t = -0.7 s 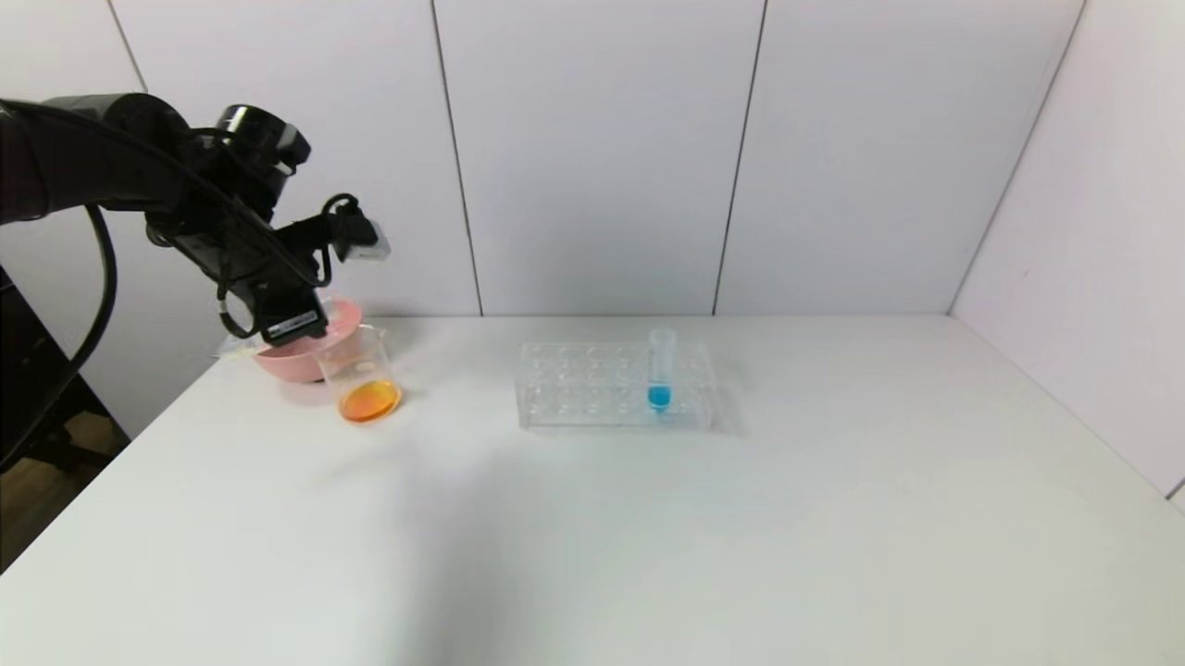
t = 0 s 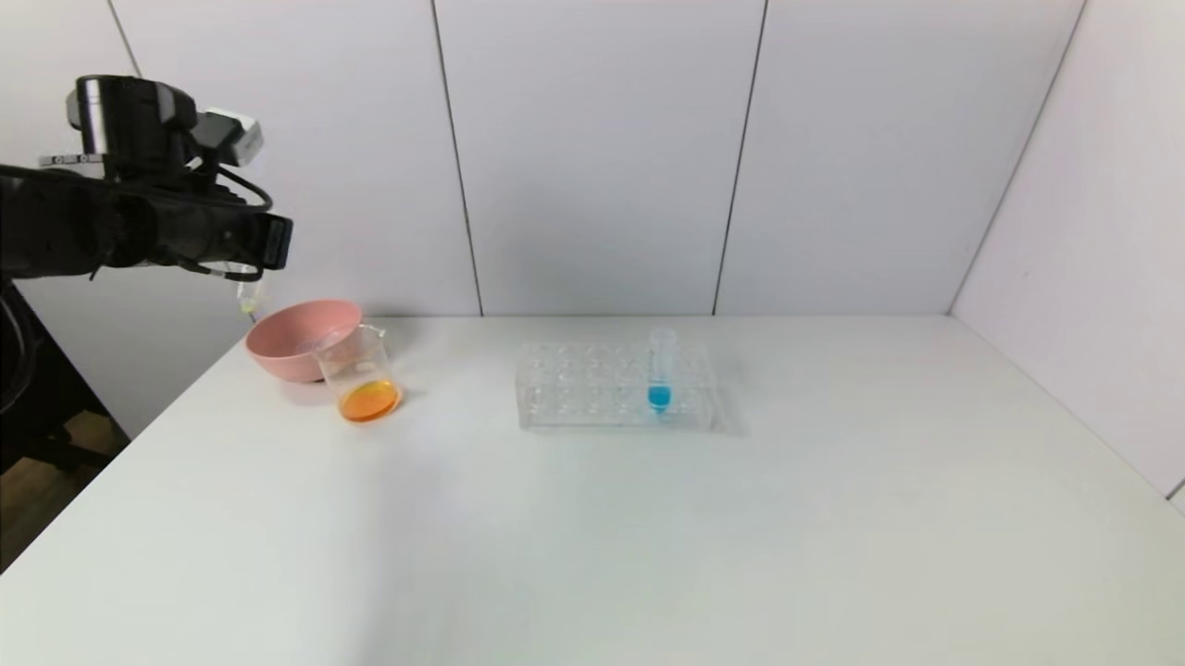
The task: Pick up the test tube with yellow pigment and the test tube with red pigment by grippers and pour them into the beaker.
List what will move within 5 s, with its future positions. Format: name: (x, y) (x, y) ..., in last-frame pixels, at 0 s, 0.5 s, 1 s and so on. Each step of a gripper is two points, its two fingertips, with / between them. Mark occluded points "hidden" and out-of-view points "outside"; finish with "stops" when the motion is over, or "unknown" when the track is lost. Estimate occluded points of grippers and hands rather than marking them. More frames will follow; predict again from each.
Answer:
clear test tube: (246, 272) (261, 284) (277, 297) (289, 309) (290, 321) stops
robot's left gripper: (250, 228)/(271, 232) (174, 216)/(198, 213) (227, 246)/(247, 242) (270, 274)/(287, 271) (272, 278)/(296, 273) (249, 266)/(318, 256) (290, 231)/(365, 229) (202, 182)/(316, 200) outside outside outside

